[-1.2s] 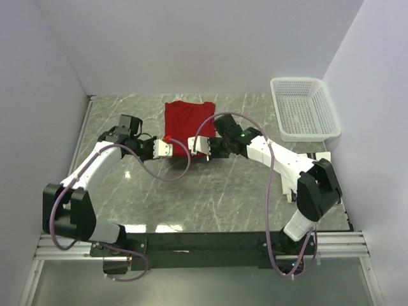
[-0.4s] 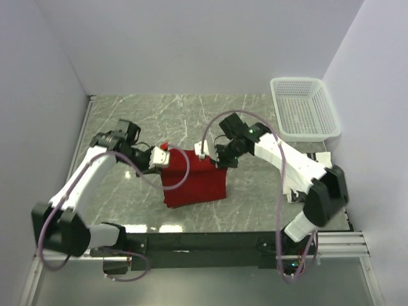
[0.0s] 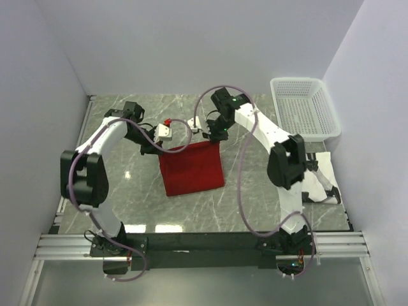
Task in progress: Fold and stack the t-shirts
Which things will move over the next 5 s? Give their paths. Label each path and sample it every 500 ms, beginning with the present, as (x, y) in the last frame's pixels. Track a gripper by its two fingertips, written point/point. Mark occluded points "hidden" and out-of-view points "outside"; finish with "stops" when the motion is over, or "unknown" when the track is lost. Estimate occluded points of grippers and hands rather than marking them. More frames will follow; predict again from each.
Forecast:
red t-shirt: (191, 168) (190, 168) (190, 168) (189, 168) (189, 167) (187, 161) (186, 154) stops
robot's left gripper: (163, 154)/(163, 154) (162, 154)/(162, 154) (161, 152)/(161, 152) (159, 157)/(159, 158) (149, 140)/(154, 145) (173, 169)/(177, 170) (165, 151)/(169, 150) (169, 171)/(172, 167) (160, 163)/(164, 160) (197, 157)/(200, 169) (209, 174)/(208, 182)
robot's right gripper: (212, 143)/(212, 143) (208, 145)/(208, 145) (211, 147)/(211, 147) (205, 145)/(205, 143) (211, 148)/(212, 135) (208, 171)/(210, 168) (204, 164)/(208, 163) (190, 167)/(194, 168) (207, 165)/(213, 166) (223, 155)/(231, 159) (222, 157)/(231, 164)

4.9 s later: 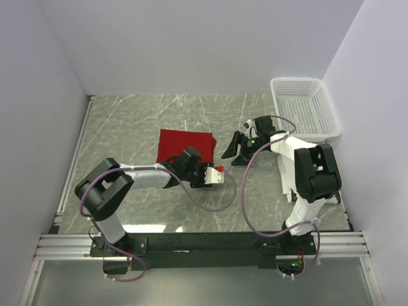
red t-shirt: (186, 154) (186, 154) (190, 158) (192, 161) (204, 169) (247, 179) (278, 178) (293, 171) (299, 173) (302, 177) (304, 178)
robot's left gripper: (208, 173)/(208, 183) (210, 173)/(210, 173) (214, 170)/(214, 170) (214, 173)/(214, 173) (208, 168)/(208, 183) (194, 167)/(196, 190) (188, 171)/(191, 194) (183, 176)/(187, 198) (181, 179)/(185, 201) stops
robot's right gripper: (222, 157)/(231, 164) (219, 157)/(228, 166) (206, 158)/(214, 169) (201, 158)/(205, 165) (214, 172)/(214, 172) (260, 179)/(260, 179) (290, 174)/(290, 174) (303, 167)/(303, 167) (310, 172)/(311, 172) (319, 176)/(319, 176) (325, 175)/(326, 175)

